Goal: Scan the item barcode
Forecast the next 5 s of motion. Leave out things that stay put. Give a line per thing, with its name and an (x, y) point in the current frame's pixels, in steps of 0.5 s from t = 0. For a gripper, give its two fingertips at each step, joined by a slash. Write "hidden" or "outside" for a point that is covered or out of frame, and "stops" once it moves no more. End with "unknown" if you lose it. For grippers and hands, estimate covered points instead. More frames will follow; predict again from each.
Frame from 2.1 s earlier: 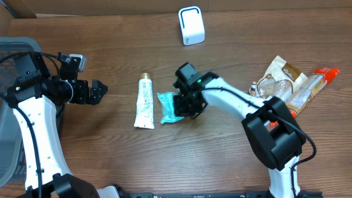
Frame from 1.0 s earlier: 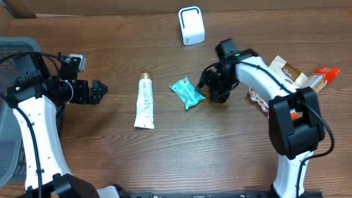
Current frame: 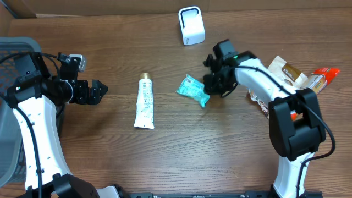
teal packet: (194, 90) (194, 86) (192, 86) (185, 86) (190, 83) (206, 74) (218, 74) (221, 37) hidden hidden (197, 10)
right gripper: (205, 88)/(207, 92) (201, 81)/(207, 87) (195, 86)/(207, 93) (194, 87)/(197, 90) (200, 82)/(201, 84) (217, 73)/(217, 76) (228, 74)/(228, 76) (230, 38)/(231, 40) (214, 6)/(216, 8) (202, 3)/(205, 4) (199, 7)/(201, 8)

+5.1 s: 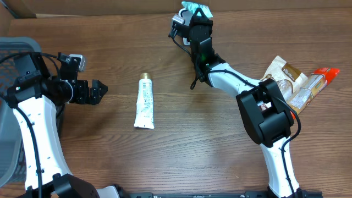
teal packet: (197, 10) (199, 11) (199, 12) (200, 14) (200, 14) hidden hidden (253, 52) (281, 73) (277, 85) hidden
right gripper: (198, 8)/(200, 8) (200, 10)/(202, 10) (200, 10)/(202, 10) (200, 12)/(202, 12) (200, 12)/(202, 12) outside outside (261, 52)/(262, 55) (289, 72)/(291, 76) (276, 66)/(284, 73) (222, 56)/(235, 66)

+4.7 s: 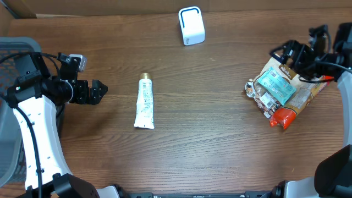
white tube with gold cap: (145, 102) (145, 102) (145, 102) (145, 102) (145, 102) (144, 102) (147, 104) (180, 100) (179, 100) (182, 99) (184, 99)
right gripper: (270, 53)/(284, 62) (190, 58)/(202, 69) (148, 61)/(158, 69) (131, 87)/(141, 92) (139, 94)/(148, 99) (144, 99)/(151, 104) (149, 101)/(153, 107) (176, 101)/(184, 103) (170, 104)/(185, 106) (182, 95)/(200, 98) (181, 100)/(198, 103)

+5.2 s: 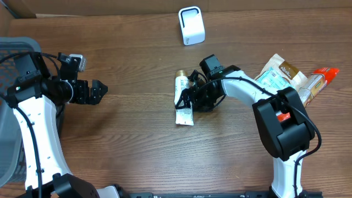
white tube with gold cap: (184, 99) (181, 99) (196, 99) (193, 106) (194, 107) (198, 106) (196, 99) (196, 66) (200, 52) hidden hidden
right gripper: (176, 107)/(191, 109) (181, 108)/(185, 110) (192, 107)/(199, 108) (186, 123)/(195, 115) (186, 122)/(198, 114) (196, 113)/(206, 108) (194, 104)/(201, 103) (190, 73)/(192, 75) (195, 55)/(196, 57) (197, 22)/(199, 23) (200, 7)/(203, 7)

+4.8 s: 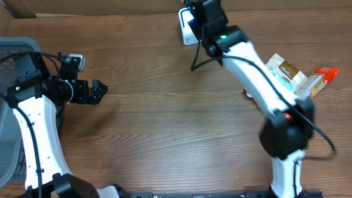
teal packet: (277, 85) (277, 85) (277, 85) (277, 85) (277, 85) (277, 85) (271, 85) (267, 84) stops
white tube with gold cap: hidden hidden (202, 21) (203, 22) (225, 24) (268, 67) (288, 92) stops
cream and brown snack pouch: (275, 85) (275, 85) (275, 85) (275, 85) (275, 85) (275, 85) (269, 81) (265, 78) stops
right gripper: (199, 3)/(201, 3) (202, 13)/(205, 14) (203, 19)/(207, 21) (204, 21)/(207, 23) (224, 28)/(226, 31) (261, 67)/(266, 72) (270, 74)/(281, 85) (258, 72)/(265, 89) (260, 79)/(265, 102) (267, 70)/(269, 97) (275, 76)/(302, 85)

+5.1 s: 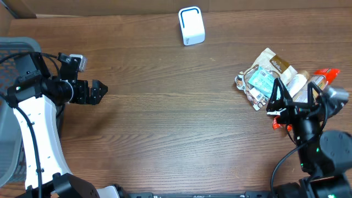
left gripper: (107, 88)/(106, 91) (107, 88)/(106, 91) (107, 88)/(106, 91) (107, 88)/(105, 91) (107, 88)/(105, 91) (112, 97)/(106, 100) (121, 107)/(80, 97) (137, 113)/(99, 104) (139, 116)/(103, 108) (141, 119)/(107, 111) (141, 119)/(107, 111)
right gripper: (277, 78)/(311, 83) (271, 100)/(301, 100) (265, 106)/(294, 107) (263, 109)/(291, 111) stops

